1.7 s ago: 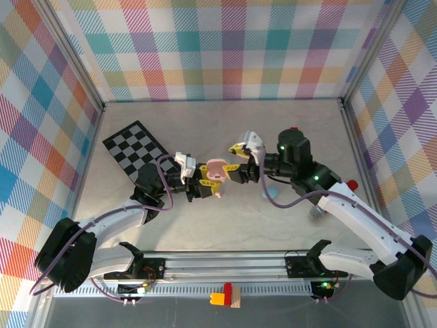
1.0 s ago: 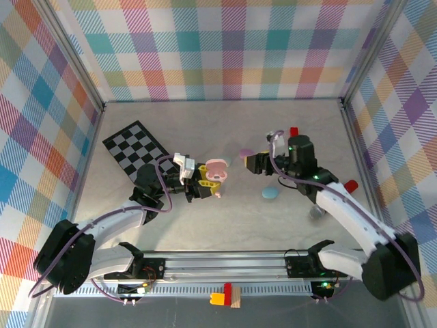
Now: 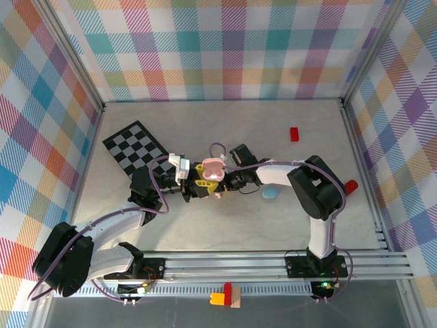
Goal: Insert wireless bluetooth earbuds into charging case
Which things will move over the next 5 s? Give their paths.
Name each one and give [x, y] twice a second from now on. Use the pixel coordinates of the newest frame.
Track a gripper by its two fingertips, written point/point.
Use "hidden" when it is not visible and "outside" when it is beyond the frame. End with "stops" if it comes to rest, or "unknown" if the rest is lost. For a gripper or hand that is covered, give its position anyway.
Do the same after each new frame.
pink wireless earbud: [218, 195] [217, 197] [215, 201] [213, 204] [213, 204] [213, 204] hidden hidden hidden hidden hidden
robot's right gripper: [211, 187]/[219, 185] [210, 191]/[218, 190] [212, 196]/[218, 195] [210, 199]/[216, 197] [212, 200]/[217, 199] [216, 198]/[218, 197] [248, 179]/[251, 179] [257, 155]/[260, 154] [232, 157]/[235, 154] [231, 161]/[233, 158] [230, 156]/[232, 153]

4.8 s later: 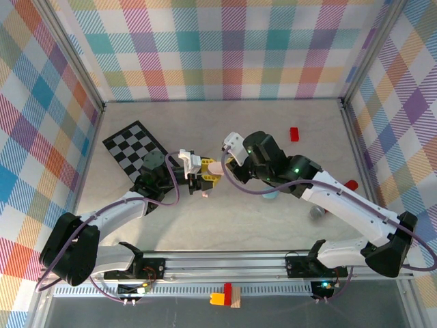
pink earbud charging case: [216, 168] [216, 166] [215, 164] [215, 164] [214, 163] [212, 163] [211, 163] stops
pink wireless earbud: hidden hidden hidden hidden hidden hidden hidden [222, 173] [215, 172] [225, 210] [228, 249]
robot's left gripper: [219, 167]/[221, 177] [219, 164]/[220, 174] [218, 162]/[219, 171] [217, 163]/[219, 173] [217, 163]/[219, 172] [217, 165]/[218, 174] [213, 161]/[215, 171] stops
robot's right gripper: [231, 158]/[233, 155] [235, 159]/[237, 156] [227, 171]/[229, 168] [227, 166]/[228, 164] [226, 163]/[228, 161] [228, 153]/[230, 151] [247, 163]/[250, 162] [220, 167]/[222, 165] [216, 166]/[218, 164] [216, 154]/[218, 152] [221, 157]/[231, 149]

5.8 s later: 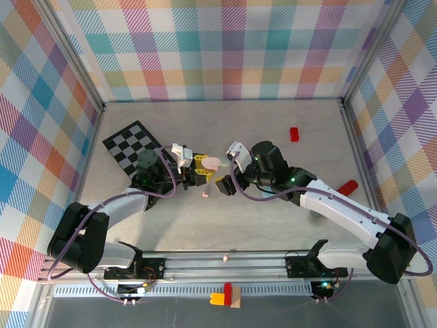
pink earbud charging case: [211, 163] [210, 163] [210, 162] [207, 159] [204, 157] [201, 155] stops
pink wireless earbud: [226, 258] [226, 258] [226, 258] [226, 258] [226, 258] [226, 258] [225, 259] [227, 251] [231, 237] [232, 210] hidden
robot's left gripper: [214, 163]/[215, 172] [214, 165]/[215, 174] [214, 165]/[215, 174] [208, 158]/[210, 167] [206, 157]/[208, 166] [205, 159]/[207, 168] stops
robot's right gripper: [218, 176]/[234, 158] [217, 160]/[235, 144] [219, 149]/[238, 135] [233, 207]/[250, 202] [221, 249]/[233, 246] [216, 254]/[226, 253] [220, 256]/[230, 255] [223, 253]/[227, 252] [231, 231]/[234, 232] [234, 201]/[237, 202] [235, 199]/[243, 202]

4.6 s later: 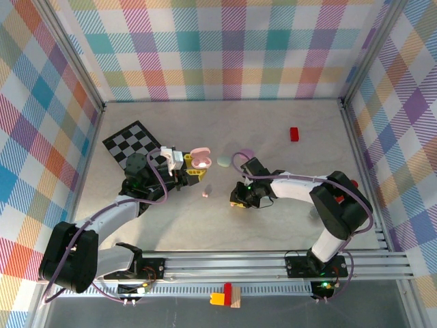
pink earbud charging case: [200, 158] [200, 158] [200, 158] [199, 158] [192, 152] [179, 144] [175, 141] [175, 141] [177, 142] [191, 150] [207, 162]
pink wireless earbud: [232, 204] hidden hidden hidden hidden hidden hidden hidden hidden hidden [210, 166]
robot's left gripper: [204, 160]/[206, 170] [204, 160]/[206, 170] [204, 161]/[206, 171] [203, 160]/[205, 170] [198, 156]/[201, 165] [179, 143]/[184, 151] [179, 143]/[183, 151] [179, 143]/[183, 151] [180, 144]/[184, 151] [196, 154]/[199, 162] [211, 165]/[213, 175]
robot's right gripper: [233, 199]/[236, 201] [236, 199]/[245, 202] [233, 194]/[243, 196] [229, 200]/[240, 203] [222, 205]/[233, 206] [228, 199]/[236, 193] [232, 200]/[238, 194] [232, 200]/[236, 195] [235, 196]/[237, 194] [232, 165]/[235, 164] [216, 160]/[218, 159]

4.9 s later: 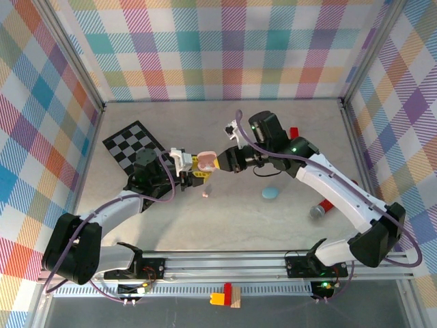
pink earbud charging case: [207, 161] [208, 163] [201, 156] [194, 149] [185, 139] [165, 122] [158, 114] [158, 115] [158, 115] [177, 122] [196, 130]
pink wireless earbud: [210, 166] [208, 167] [202, 160] [195, 152] [186, 143] [165, 126] [158, 118] [158, 119] [158, 119] [177, 126] [195, 134]
robot's left gripper: [210, 164]/[211, 173] [212, 166]/[214, 175] [212, 166]/[214, 176] [212, 164]/[213, 173] [190, 143]/[194, 151] [169, 125]/[174, 131] [162, 116]/[168, 122] [163, 117]/[168, 123] [163, 117]/[169, 123] [180, 123]/[184, 130] [201, 132]/[204, 140]
robot's right gripper: [217, 159]/[219, 158] [214, 162]/[216, 161] [215, 162]/[217, 161] [222, 159]/[232, 155] [224, 172]/[234, 172] [201, 182]/[211, 180] [202, 188]/[209, 184] [202, 190]/[208, 187] [203, 191]/[206, 189] [208, 170]/[212, 169] [206, 145]/[209, 144]

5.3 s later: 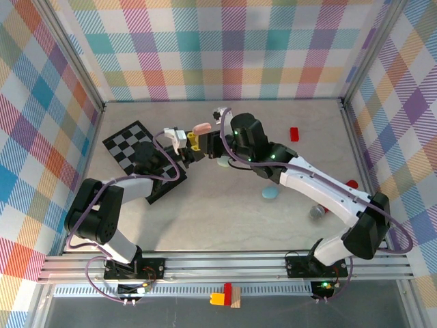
pink earbud charging case: [203, 134] [204, 136] [204, 137] [204, 138] [203, 138] [203, 137] [202, 140] [203, 143] [204, 146] [204, 146] [207, 149]
robot's left gripper: [208, 136]/[211, 144] [209, 139]/[212, 147] [209, 140]/[212, 148] [208, 141]/[212, 149] [208, 141]/[211, 149] [208, 141]/[211, 149] [208, 140]/[211, 149] [208, 145]/[211, 153] stops
robot's right gripper: [200, 134]/[203, 133] [199, 134]/[202, 133] [199, 134]/[203, 134] [199, 135]/[203, 134] [198, 134]/[203, 133] [198, 133]/[204, 132] [201, 128]/[207, 126] [201, 117]/[205, 116] [212, 135]/[217, 134] [214, 136]/[225, 138] [207, 140]/[209, 142]

